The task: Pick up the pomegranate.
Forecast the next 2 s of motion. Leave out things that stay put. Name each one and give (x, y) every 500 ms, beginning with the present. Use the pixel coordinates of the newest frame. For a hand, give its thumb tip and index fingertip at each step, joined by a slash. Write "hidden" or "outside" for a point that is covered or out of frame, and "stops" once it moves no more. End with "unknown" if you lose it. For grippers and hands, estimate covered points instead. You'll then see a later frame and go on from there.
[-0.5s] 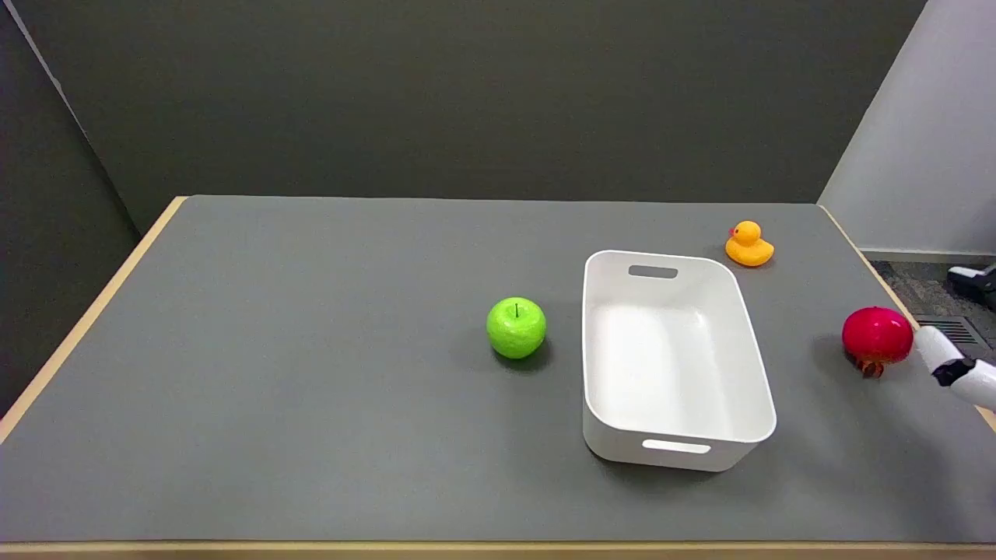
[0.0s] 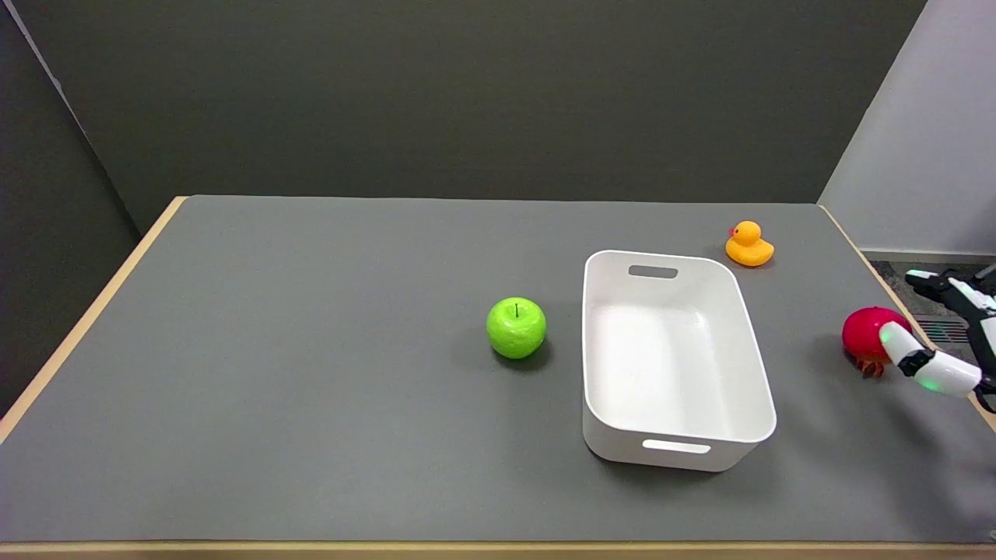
red pomegranate: (876, 339) (875, 339) (873, 339) (868, 331) (862, 322)
robot hand: (887, 328)/(909, 275) (870, 340)/(889, 285) (853, 352)/(869, 294) (836, 346)/(858, 290) (822, 338)/(851, 285)

